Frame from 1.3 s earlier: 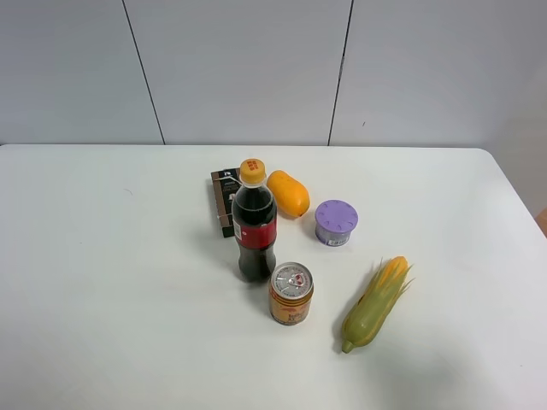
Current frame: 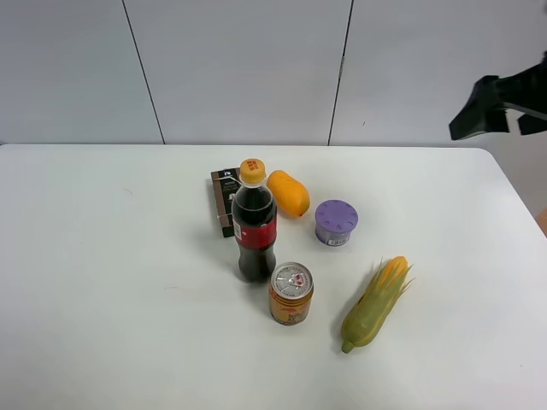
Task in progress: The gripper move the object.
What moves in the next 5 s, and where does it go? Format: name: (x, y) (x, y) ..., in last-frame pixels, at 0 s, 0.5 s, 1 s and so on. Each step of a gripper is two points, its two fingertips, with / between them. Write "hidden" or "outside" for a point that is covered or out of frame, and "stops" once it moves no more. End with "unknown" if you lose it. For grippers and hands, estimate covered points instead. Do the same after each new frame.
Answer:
small round container with purple lid: (336, 223) (336, 223) (336, 223) (336, 223) (337, 224) (337, 225) (337, 227) (357, 194) (326, 104) (208, 124) (126, 220)
black robot gripper: outside outside outside (316, 216)/(356, 189) (316, 226)/(356, 197) (317, 235)/(356, 206) (318, 242)/(355, 214) (340, 207)/(373, 182) (306, 117)/(345, 91) (188, 142)/(228, 110) (111, 243)/(143, 206)

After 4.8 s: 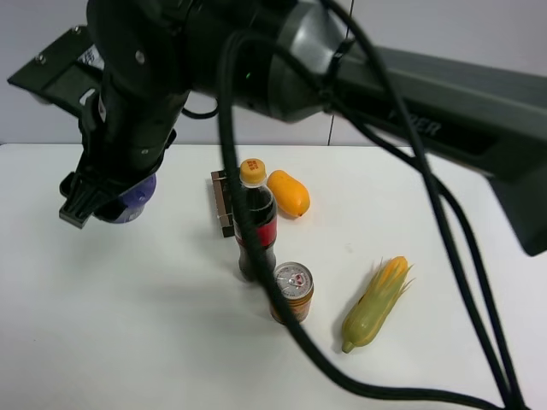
small round container with purple lid: (123, 192) (135, 249) (152, 279) (159, 290) stops
black robot gripper: (105, 214)/(141, 177) (121, 271)/(149, 234) (140, 302)/(165, 266) (148, 313)/(172, 276) (130, 312)/(167, 263) outside outside outside outside outside outside

